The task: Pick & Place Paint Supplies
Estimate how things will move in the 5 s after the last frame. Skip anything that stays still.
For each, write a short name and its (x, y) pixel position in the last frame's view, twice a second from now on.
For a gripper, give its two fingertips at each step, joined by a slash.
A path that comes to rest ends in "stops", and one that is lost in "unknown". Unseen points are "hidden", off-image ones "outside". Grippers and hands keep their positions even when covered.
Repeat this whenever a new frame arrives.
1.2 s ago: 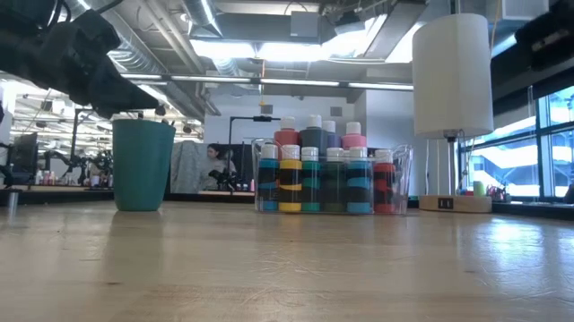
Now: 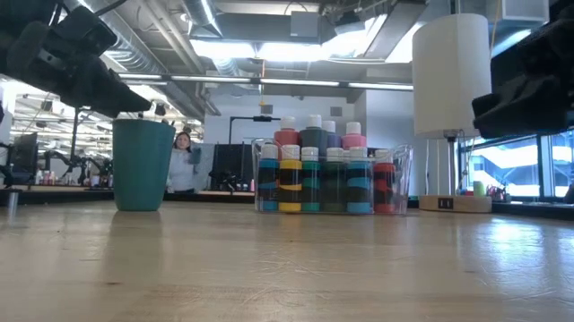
robot's left gripper: (149, 106)/(149, 106) (148, 81)/(148, 81) (153, 79)/(153, 79) (135, 39)/(135, 39) (130, 54)/(130, 54) (128, 55)/(127, 54) stops
robot's right gripper: (479, 112)/(479, 112) (479, 129)/(479, 129) (484, 115)/(484, 115) (488, 101)/(488, 101) (488, 93)/(488, 93) (489, 95)/(489, 95) (489, 95)/(489, 95) (489, 95)/(489, 95) (489, 95)/(489, 95) (490, 92)/(489, 92) (490, 27)/(490, 27)

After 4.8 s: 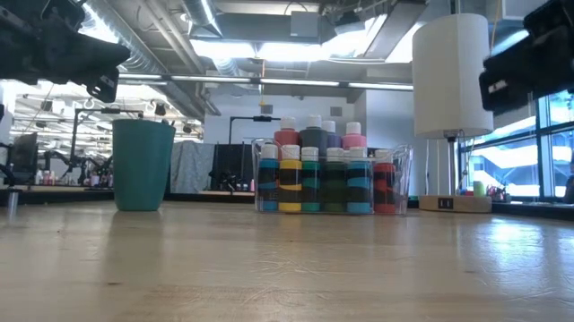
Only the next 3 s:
robot's right gripper: (490, 55)/(490, 55) (520, 9)/(520, 9) (500, 42)/(500, 42) stops

